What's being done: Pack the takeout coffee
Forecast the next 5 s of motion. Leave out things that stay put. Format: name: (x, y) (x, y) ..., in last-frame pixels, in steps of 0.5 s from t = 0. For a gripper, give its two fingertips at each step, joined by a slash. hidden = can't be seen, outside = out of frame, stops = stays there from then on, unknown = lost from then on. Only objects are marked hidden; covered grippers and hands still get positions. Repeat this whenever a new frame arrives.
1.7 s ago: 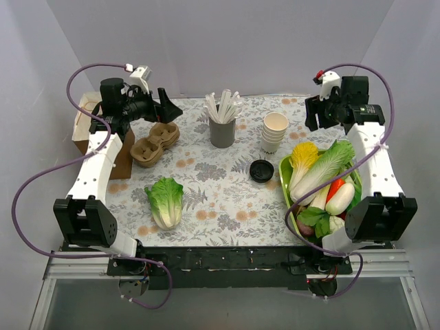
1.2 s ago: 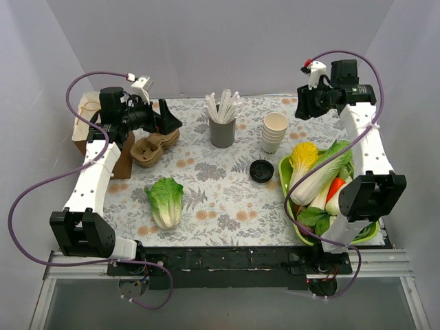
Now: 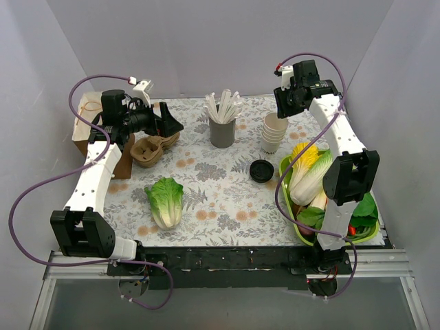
white paper cup: (274, 129) (274, 129) (274, 129) (274, 129) (274, 129) (274, 129) (274, 129) (273, 129) (275, 127) (282, 121) (275, 123)
stack of paper cups: (272, 135) (272, 135) (272, 135) (272, 135) (272, 135) (272, 135) (272, 135) (271, 135) (275, 134) (279, 130) (267, 138)
robot's left gripper: (166, 122)/(184, 126) (166, 124)/(184, 127) (166, 124)/(184, 128) (167, 124)/(184, 128) (167, 124)/(184, 128) (168, 125)/(185, 129) (168, 127)/(185, 130) (168, 127)/(185, 130) (168, 127)/(185, 130) (169, 127)/(185, 130) (171, 129)/(187, 131)
robot's right gripper: (279, 116)/(286, 114) (280, 118)/(286, 116) (280, 119)/(285, 117) (280, 117)/(288, 114) (284, 116)/(289, 114) (284, 117)/(287, 116) (284, 119)/(286, 118) (285, 119)/(285, 119) (285, 117)/(285, 117) (295, 111)/(295, 111) (281, 114)/(281, 114)

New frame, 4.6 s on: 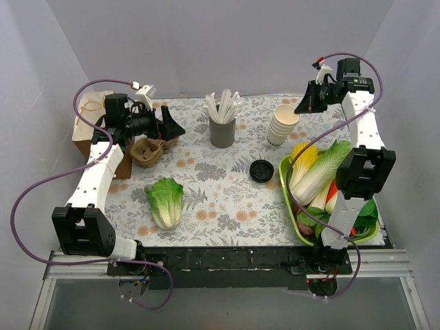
white paper cup: (284, 120) (272, 124) (267, 124) (262, 124) (250, 155) (238, 188) (229, 207) stops
stack of paper cups: (280, 129) (262, 141) (259, 141) (256, 142) stops
robot's left gripper: (169, 127)/(185, 130) (175, 129)/(190, 131) (208, 128)/(221, 130) (202, 127)/(216, 132) (196, 127)/(212, 133) (170, 124)/(193, 127) (162, 128)/(186, 130) (165, 129)/(188, 132) (169, 130)/(191, 134) stops
robot's right gripper: (295, 112)/(295, 112) (283, 114)/(283, 114) (292, 110)/(292, 110) (273, 114)/(273, 114) (275, 97)/(275, 97) (236, 170)/(236, 170) (225, 193)/(225, 193) (226, 195)/(226, 185) (253, 184)/(255, 176) (263, 180)/(265, 174) (261, 178)/(261, 172)

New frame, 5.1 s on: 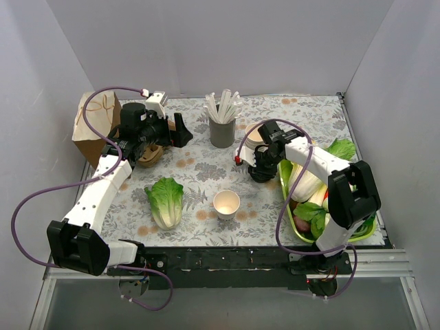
robot's left gripper: (171, 132)/(192, 135) (171, 132)/(192, 135) (172, 131)/(193, 135) (173, 132)/(194, 136) (177, 137)/(196, 142) stops
robot's right gripper: (261, 179)/(260, 173) (263, 182)/(262, 177) (263, 178)/(263, 178) (264, 176)/(264, 176) (267, 179)/(267, 179) (260, 176)/(260, 174) (256, 176)/(258, 173) (255, 171)/(256, 168) stops

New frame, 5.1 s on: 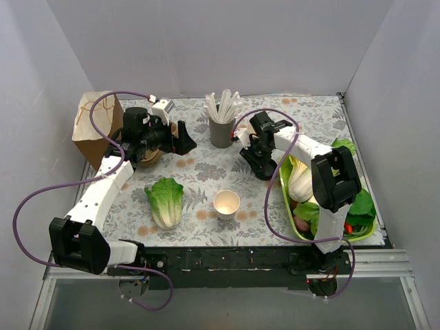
black cup lid: (265, 168) (265, 168) (263, 166) (263, 166) (263, 166) (263, 166) (263, 166) (262, 166) (260, 165) (249, 157) (230, 148)
robot's left gripper: (177, 139)/(196, 144) (177, 139)/(197, 144) (178, 139)/(197, 145) (179, 140)/(197, 146) (179, 140)/(197, 146) (179, 140)/(197, 146) (179, 140)/(197, 146) (179, 142)/(197, 148) (179, 141)/(197, 148) (183, 143)/(199, 152) (178, 146)/(196, 154)
robot's right gripper: (254, 172)/(257, 167) (255, 172)/(257, 169) (257, 171)/(257, 171) (258, 164)/(258, 164) (255, 172)/(260, 165) (255, 174)/(259, 167) (255, 173)/(258, 168) (256, 172)/(257, 171) (257, 168)/(257, 168) (250, 159)/(250, 159) (234, 148)/(234, 148)

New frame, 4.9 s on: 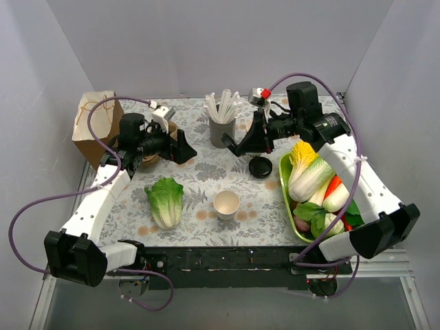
black cup lid: (230, 144) (228, 174) (232, 194) stops
robot's left gripper: (179, 144)/(197, 152) (179, 155)/(196, 165) (188, 167)/(201, 178) (203, 175)/(212, 188) (209, 179)/(217, 196) (207, 187)/(217, 201) (208, 191)/(218, 202) (209, 191)/(220, 201) (209, 193)/(220, 203) (213, 193)/(222, 203) (214, 194)/(223, 204)
robot's right gripper: (236, 149)/(236, 149) (232, 173)/(232, 173) (235, 189)/(235, 189) (233, 190)/(233, 190) (231, 191)/(231, 191) (232, 193)/(232, 193) (233, 192)/(233, 192) (234, 190)/(234, 190) (235, 189)/(235, 189) stops

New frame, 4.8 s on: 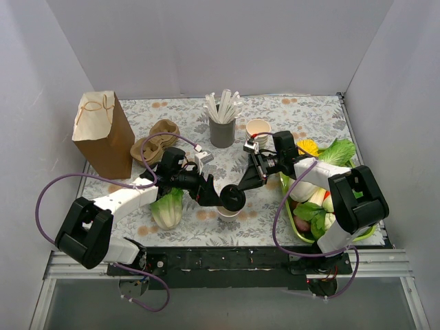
robot's right gripper: (237, 187)/(237, 188) (237, 188)/(238, 190) (238, 190)/(238, 191) (238, 191)/(239, 192) (238, 193)/(239, 194) (238, 190)/(242, 195) (237, 193)/(241, 197) (236, 195)/(240, 198) (236, 196)/(241, 199) (234, 199)/(239, 202) (235, 200)/(239, 203)

